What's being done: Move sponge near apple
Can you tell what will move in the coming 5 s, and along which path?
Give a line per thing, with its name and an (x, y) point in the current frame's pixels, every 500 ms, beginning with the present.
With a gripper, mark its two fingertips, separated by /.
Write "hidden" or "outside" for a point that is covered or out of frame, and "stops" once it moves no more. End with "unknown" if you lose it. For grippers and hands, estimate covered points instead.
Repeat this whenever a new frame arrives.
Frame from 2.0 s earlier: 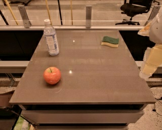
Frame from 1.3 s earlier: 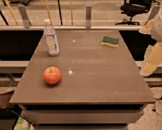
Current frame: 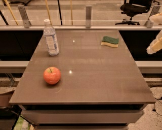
robot gripper: (149, 52)/(150, 18) (145, 47)/(152, 19) (140, 43)/(152, 20) (136, 40)/(150, 21) (134, 42)/(146, 22) (132, 42)/(143, 23) (132, 42)/(142, 23) (128, 42)/(136, 24) (124, 44)/(131, 26) (120, 44)/(128, 27) (117, 44)/(125, 28)

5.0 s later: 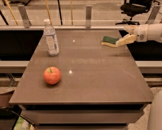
robot gripper: (117, 44)/(125, 28) (115, 45)/(122, 30) (114, 46)/(121, 32) (114, 47)/(121, 32) (113, 48)/(120, 33) (112, 49)/(119, 34) (111, 49)/(118, 34) (109, 47)/(115, 36) (108, 46)/(112, 38) stops

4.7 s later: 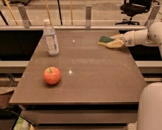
green and yellow sponge: (107, 42) (108, 41) (109, 40) (111, 40) (113, 40) (111, 44) (108, 49) (105, 55) (101, 59) (95, 62) (90, 65)
robot gripper: (107, 45)/(111, 38) (108, 44)/(112, 36) (110, 44)/(113, 36) (112, 44)/(116, 35) (114, 44)/(118, 35) (112, 49)/(116, 39) (109, 54)/(113, 43) (105, 61)/(109, 49) (101, 65)/(104, 53) (96, 68)/(99, 55) (91, 71)/(93, 58)

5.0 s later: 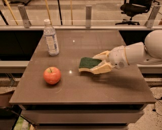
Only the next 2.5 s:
green and yellow sponge: (90, 65) (87, 69) (84, 72) (82, 75) stops
robot gripper: (91, 71)/(93, 58) (88, 75)/(91, 62) (85, 79)/(88, 65) (83, 82)/(86, 68) (83, 82)/(86, 68) (81, 82)/(85, 67)

